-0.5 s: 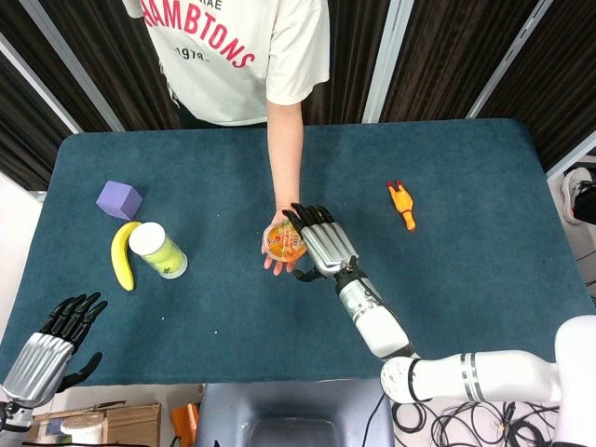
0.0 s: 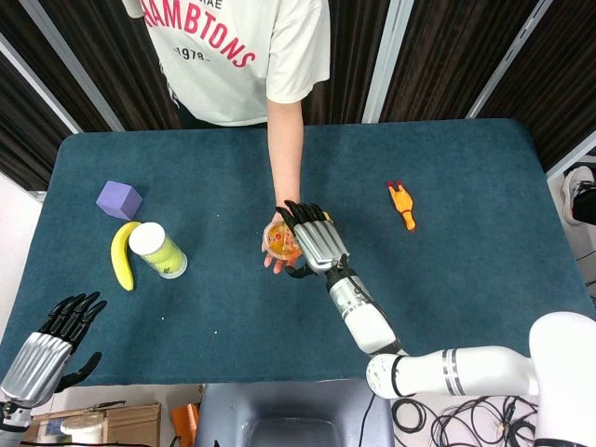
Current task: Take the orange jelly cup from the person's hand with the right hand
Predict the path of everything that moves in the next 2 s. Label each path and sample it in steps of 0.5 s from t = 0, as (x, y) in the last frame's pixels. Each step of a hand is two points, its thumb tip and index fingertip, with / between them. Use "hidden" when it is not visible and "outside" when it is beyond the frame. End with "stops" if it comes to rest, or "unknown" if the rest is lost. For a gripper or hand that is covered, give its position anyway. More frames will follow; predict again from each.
orange jelly cup: (284, 241) (279, 247) (290, 238) (386, 286) (367, 309)
right robot hand: (286, 269)/(277, 209) (277, 271)/(268, 223) (284, 263)/(277, 212) (381, 309)/(372, 262) (370, 332)/(355, 277)

